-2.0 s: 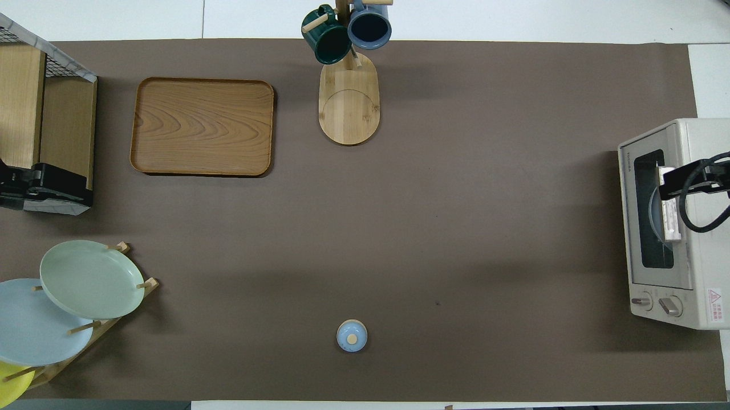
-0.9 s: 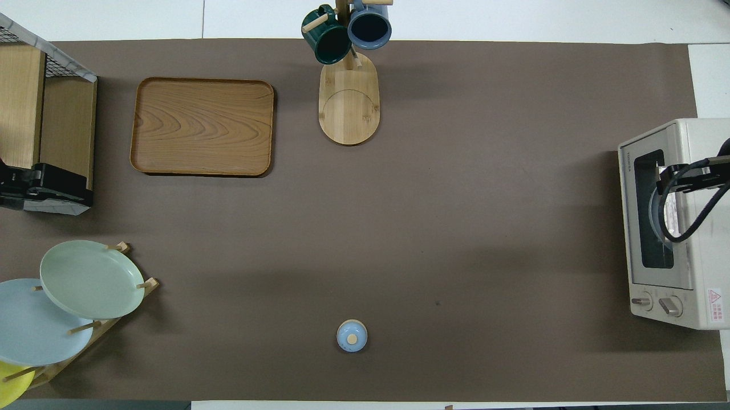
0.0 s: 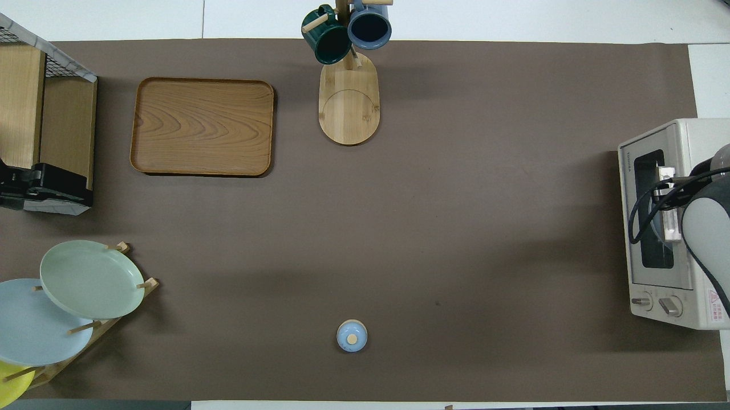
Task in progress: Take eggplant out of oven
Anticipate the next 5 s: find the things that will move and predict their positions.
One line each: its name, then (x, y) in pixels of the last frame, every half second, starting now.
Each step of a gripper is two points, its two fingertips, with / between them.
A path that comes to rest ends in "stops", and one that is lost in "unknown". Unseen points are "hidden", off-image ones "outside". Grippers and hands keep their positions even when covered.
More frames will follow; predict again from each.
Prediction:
toaster oven door: (655, 208) (655, 208) (646, 208) (614, 210) (600, 212) (592, 214) stops
light blue plate: hidden hidden hidden hidden hidden hidden (666, 214) hidden hidden (648, 210) (646, 208)
robot's right gripper: (663, 204)/(663, 204) (663, 206)/(662, 206) (647, 206)/(646, 206) (582, 201)/(582, 201) (551, 201)/(550, 201) (544, 196)/(544, 196) (576, 196)/(558, 194) (606, 203)/(580, 202) (609, 211)/(584, 210) (606, 218)/(582, 217) (606, 220)/(589, 220)

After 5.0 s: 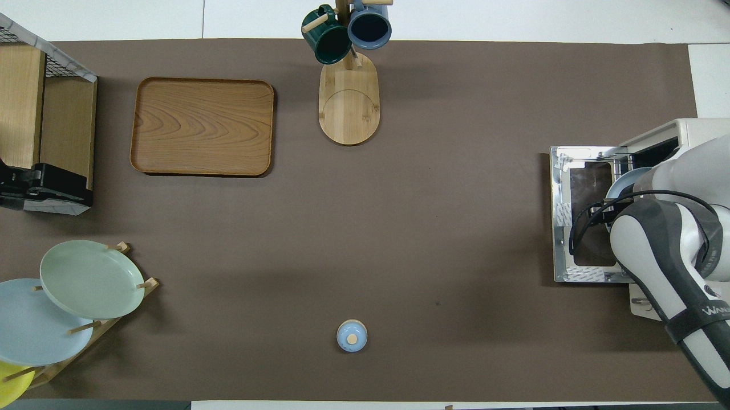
light blue plate: (646, 208) (625, 204) (563, 208) (476, 221) (431, 224) (352, 233) stops
dark purple eggplant: hidden hidden hidden (481, 219) (440, 222) (370, 238) (362, 227) stops
robot's left gripper: (84, 198)/(20, 202) (84, 198)/(20, 202) (84, 198)/(20, 202) (84, 198)/(20, 202) (84, 198)/(20, 202) (84, 198)/(20, 202) (84, 198)/(20, 202) (104, 199)/(41, 201) (247, 201)/(195, 196) (355, 204)/(312, 198) (377, 216)/(338, 211)
robot's right gripper: (605, 219)/(589, 220) (599, 218)/(596, 218) (529, 217)/(528, 217) (430, 233)/(429, 233) (365, 218)/(364, 218) (313, 238)/(312, 238) (328, 214)/(304, 217) (451, 186)/(450, 186) (514, 199)/(514, 199) (534, 209)/(534, 209) (541, 214)/(541, 214)

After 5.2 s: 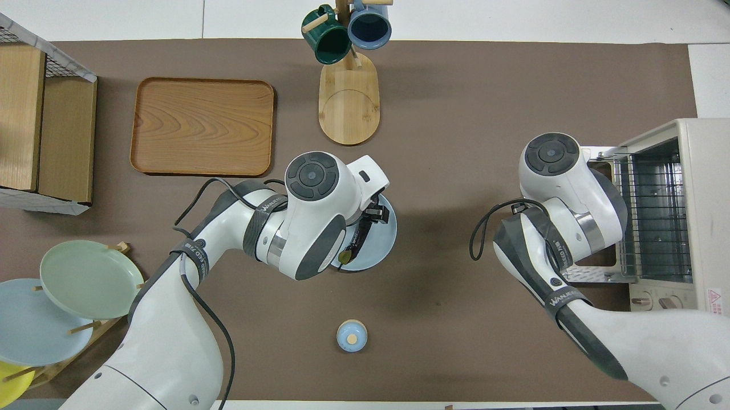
toaster oven door: (592, 214) (595, 214) (628, 210) (642, 208) (642, 208) (643, 208) (646, 208) (651, 208) stops
dark purple eggplant: (358, 226) (357, 225) (309, 194) (228, 148) (189, 127) (195, 121) stops
robot's left gripper: (373, 217)/(340, 214) (366, 220)/(352, 218) (337, 190)/(322, 190) (230, 140)/(215, 142) (205, 111)/(192, 113) (205, 115)/(192, 116) (205, 108)/(166, 112) (144, 108)/(91, 114) (113, 161)/(52, 168) (125, 193)/(66, 201) (95, 193)/(33, 205)
robot's right gripper: (546, 212)/(545, 212) (565, 204)/(565, 204) (647, 196)/(647, 196) (659, 207)/(659, 207) (628, 212)/(627, 213) (632, 217)/(631, 217) (637, 225)/(637, 225) (653, 230)/(652, 230) (673, 206)/(636, 214) (699, 183)/(641, 192) (706, 179)/(647, 187)

